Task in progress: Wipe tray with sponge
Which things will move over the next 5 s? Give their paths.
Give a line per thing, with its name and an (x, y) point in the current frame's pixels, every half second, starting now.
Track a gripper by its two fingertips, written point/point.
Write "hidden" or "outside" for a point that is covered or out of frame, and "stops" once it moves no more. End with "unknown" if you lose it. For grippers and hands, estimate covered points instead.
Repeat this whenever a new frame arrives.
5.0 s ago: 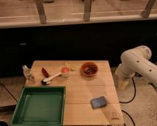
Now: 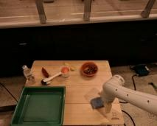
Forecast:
blue sponge: (99, 102) (97, 103) (96, 103) (94, 104) (93, 104) (92, 104) (90, 105) (89, 105) (87, 105) (86, 106) (85, 106)
robot's right gripper: (107, 112)/(99, 95) (106, 113)/(99, 97) (105, 113)/(98, 98) (103, 112)/(98, 101) (102, 110)/(99, 104) (101, 109)/(100, 106) (101, 109)/(99, 105) (99, 108)/(98, 105) (96, 107)/(95, 105) (92, 107)/(91, 104) (85, 106)/(84, 103)

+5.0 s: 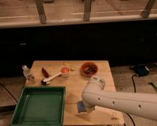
blue sponge: (85, 106) (80, 106) (76, 107) (72, 107) (68, 107) (63, 107) (59, 108) (55, 108) (51, 108) (46, 109) (42, 109)
robot's right gripper: (85, 106)/(84, 103) (77, 104)/(77, 102) (70, 103)/(69, 100) (64, 102)/(63, 100) (57, 102)/(56, 100) (54, 102)/(53, 100) (51, 103)/(50, 100) (49, 103)/(48, 101) (47, 104)/(46, 102) (45, 104)/(44, 103) (44, 105)/(42, 104)

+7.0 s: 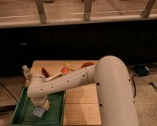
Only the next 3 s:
blue sponge: (40, 111) (40, 111) (40, 111) (41, 111) (42, 109) (38, 109) (32, 111)
robot's right gripper: (40, 109)/(38, 108) (40, 109)/(38, 108) (40, 109)/(39, 109) (41, 109)/(40, 109) (44, 106)/(43, 106) (36, 106)/(35, 106) (32, 110)/(31, 110)

